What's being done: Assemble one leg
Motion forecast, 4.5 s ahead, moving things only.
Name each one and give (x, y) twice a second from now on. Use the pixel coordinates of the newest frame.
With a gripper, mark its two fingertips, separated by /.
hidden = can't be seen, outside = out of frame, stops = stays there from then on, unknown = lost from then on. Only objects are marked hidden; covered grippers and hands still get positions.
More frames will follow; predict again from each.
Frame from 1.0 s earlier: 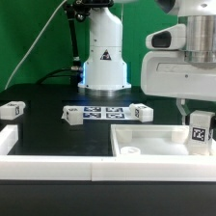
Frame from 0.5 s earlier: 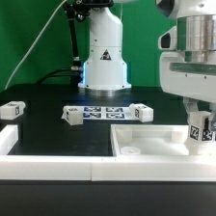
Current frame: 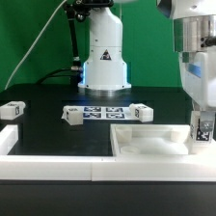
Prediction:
gripper: (201, 126)/(205, 130) (198, 123)/(211, 133) (188, 122)/outside (183, 124)/outside (184, 125)/outside (192, 125)/(211, 127) (192, 125)/(210, 128) (196, 125)/(207, 129) (202, 124)/(204, 129) (200, 124)/(200, 130)

